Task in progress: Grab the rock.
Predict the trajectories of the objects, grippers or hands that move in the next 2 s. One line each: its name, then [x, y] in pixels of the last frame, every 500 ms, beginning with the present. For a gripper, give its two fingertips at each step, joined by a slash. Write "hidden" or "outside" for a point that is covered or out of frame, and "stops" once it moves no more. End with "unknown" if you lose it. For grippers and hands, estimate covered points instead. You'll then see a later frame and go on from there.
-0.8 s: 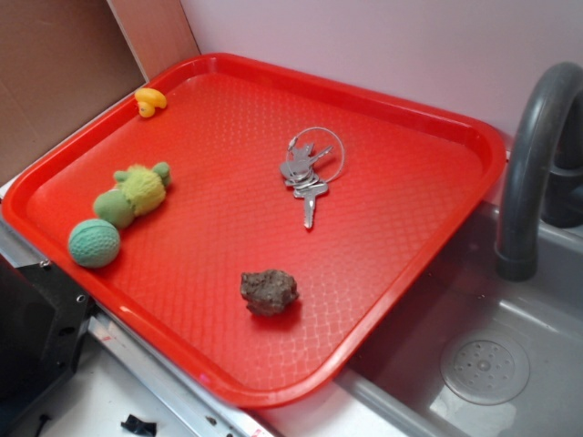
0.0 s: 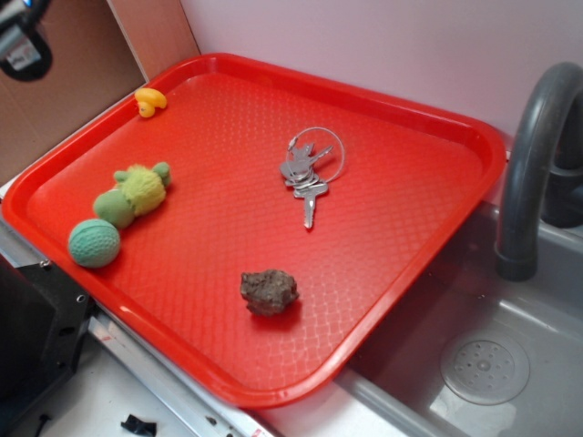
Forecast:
robot's right gripper: [32, 8]/[48, 50] [184, 98]/[156, 164] [271, 215]/[223, 280] [293, 272]/[245, 334] [296, 285]/[258, 345]

